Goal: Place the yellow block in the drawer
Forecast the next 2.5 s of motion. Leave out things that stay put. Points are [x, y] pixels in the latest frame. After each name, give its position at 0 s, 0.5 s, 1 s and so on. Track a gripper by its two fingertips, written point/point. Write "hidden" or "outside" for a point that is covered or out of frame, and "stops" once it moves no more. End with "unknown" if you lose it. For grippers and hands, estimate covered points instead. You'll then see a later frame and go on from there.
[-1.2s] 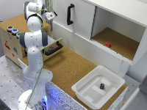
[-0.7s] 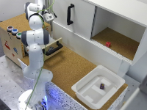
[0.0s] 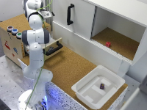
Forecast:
gripper: [40, 22]/[33, 23] [40, 22]/[32, 23] [40, 24]/[32, 24] [38, 24]/[32, 25] [37, 24]/[35, 24] [40, 25]/[37, 25]

